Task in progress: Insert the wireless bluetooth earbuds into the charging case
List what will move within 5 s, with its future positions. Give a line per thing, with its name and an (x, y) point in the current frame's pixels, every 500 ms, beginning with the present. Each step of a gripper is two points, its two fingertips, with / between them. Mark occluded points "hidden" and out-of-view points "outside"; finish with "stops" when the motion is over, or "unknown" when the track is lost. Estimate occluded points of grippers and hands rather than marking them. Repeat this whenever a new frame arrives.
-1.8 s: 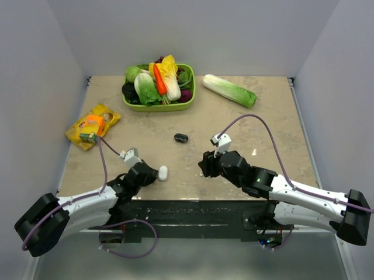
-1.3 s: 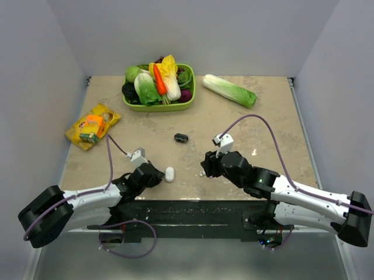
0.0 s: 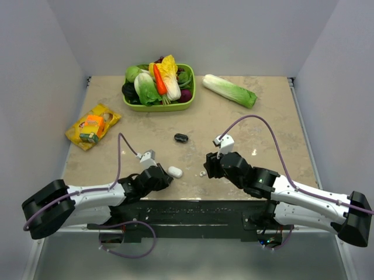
white charging case: (175, 172) (175, 172) hidden hidden hidden hidden (180, 157) (187, 155) stops
robot's left gripper: (169, 179)/(172, 178) (157, 174)/(176, 176) (165, 165)/(184, 172) (165, 168)/(182, 175) (167, 170)/(181, 175) (167, 161)/(181, 166) (177, 147)/(189, 159) (184, 147)/(195, 163) stops
robot's right gripper: (204, 164)/(214, 160) (205, 163)/(216, 158) (205, 163)/(217, 158) (205, 163)/(217, 158) (205, 163)/(217, 158) (204, 159)/(217, 154) (193, 152)/(207, 143) (184, 155)/(198, 145) (185, 155)/(198, 146) (187, 155)/(201, 146) (188, 155)/(202, 146)

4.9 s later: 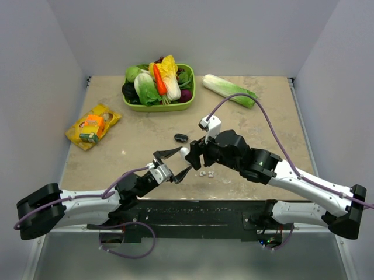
white charging case: (186, 155) (187, 155) (188, 155) (188, 155) (188, 155) (188, 154) (190, 154) (193, 151) (198, 149) (204, 153) (200, 163)
robot's left gripper: (183, 148)/(194, 163) (183, 148)/(194, 163) (182, 147)/(194, 163) (183, 148)/(194, 163) (183, 148)/(194, 163) (183, 147)/(194, 163) (184, 147)/(196, 161) (185, 145)/(198, 160) (180, 145)/(196, 162) (192, 155)/(197, 176) (199, 157)/(197, 177)
robot's right gripper: (186, 156)/(200, 147) (193, 153)/(206, 144) (190, 152)/(202, 144) (191, 151)/(199, 146) (192, 151)/(197, 147) (194, 150)/(194, 150) (196, 149)/(196, 149) (198, 147)/(198, 147) (204, 142)/(204, 142) (206, 149)/(206, 149) (203, 156)/(203, 155)

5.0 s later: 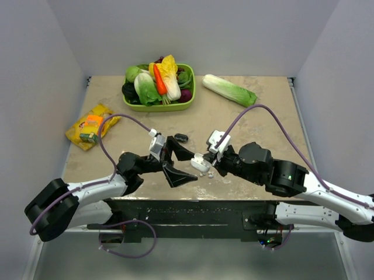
white charging case: (200, 163) (200, 164) (200, 164) (199, 164) (198, 164) (198, 164) (197, 166) (193, 170) (187, 168) (183, 164) (178, 166)
robot's left gripper: (199, 157)/(197, 177) (201, 164)/(199, 176) (201, 164)/(198, 175) (202, 163)/(199, 170) (202, 164)/(200, 170) (201, 166)/(200, 169) (201, 171)/(200, 174) (195, 176)/(195, 182) (190, 167)/(192, 174) (186, 164)/(188, 170) (181, 167)/(184, 172)
robot's right gripper: (203, 155)/(204, 155) (203, 156)/(203, 156) (203, 156)/(203, 155) (200, 157)/(200, 157) (200, 157)/(200, 157) (200, 156)/(200, 156) (198, 156)/(205, 148) (201, 154)/(211, 146) (212, 152)/(229, 147) (215, 166)/(221, 164) (201, 172)/(207, 170)

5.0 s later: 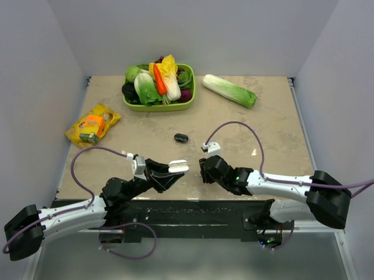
white charging case: (178, 166) (177, 166) (180, 167) (180, 168) (181, 168) (181, 168) (182, 167) (184, 166) (200, 168) (203, 174) (205, 177)
white earbud: hidden (211, 174) (211, 174) (211, 175) (209, 175) (207, 176) hidden (212, 156) (207, 172) hidden hidden
robot's left gripper: (181, 167)/(184, 172) (181, 167)/(183, 172) (182, 168)/(184, 173) (183, 169)/(185, 174) (183, 169)/(185, 174) (183, 169)/(185, 174) (183, 169)/(185, 174) (186, 168)/(188, 173) (203, 169)/(202, 175) (207, 176)/(206, 182) (207, 179)/(206, 185)
robot's right gripper: (201, 172)/(207, 170) (209, 165)/(213, 164) (211, 169)/(215, 168) (211, 173)/(217, 172) (209, 173)/(215, 172) (206, 174)/(211, 173) (210, 170)/(210, 170) (212, 155)/(212, 155) (208, 172)/(208, 172) (200, 177)/(200, 177) (201, 172)/(201, 172)

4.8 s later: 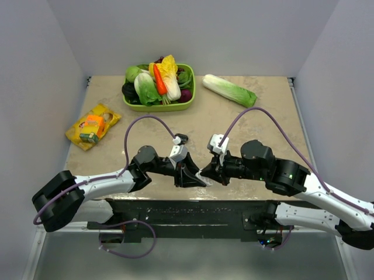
white charging case: (205, 177) (205, 176) (205, 175) (204, 172) (206, 171) (190, 172) (185, 173) stops
white earbud: hidden hidden hidden hidden (210, 175) (195, 175) (190, 176) stops
robot's left gripper: (207, 179)/(206, 185) (208, 178)/(207, 184) (208, 176)/(207, 182) (208, 174)/(207, 180) (209, 172)/(208, 178) (193, 174)/(193, 180) (187, 174)/(188, 180) stops
robot's right gripper: (201, 172)/(201, 172) (201, 172)/(201, 171) (201, 171)/(201, 171) (200, 172)/(202, 167) (216, 152)/(225, 143) (208, 172)/(214, 169) (201, 172)/(208, 169) (205, 168)/(206, 168) (204, 177)/(204, 177) (199, 176)/(199, 176) (191, 170)/(199, 167)

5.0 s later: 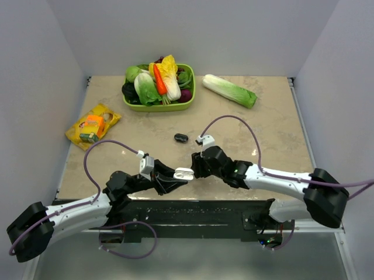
robot's right gripper: (191, 169)/(199, 165) (201, 163)/(206, 161) (205, 164)/(205, 164) (201, 173)/(201, 173) (195, 179)/(195, 179) (193, 173)/(196, 172) (187, 177)/(191, 175) (192, 174)/(192, 174) (190, 178)/(190, 178) (185, 179)/(189, 177) (183, 178)/(191, 173)

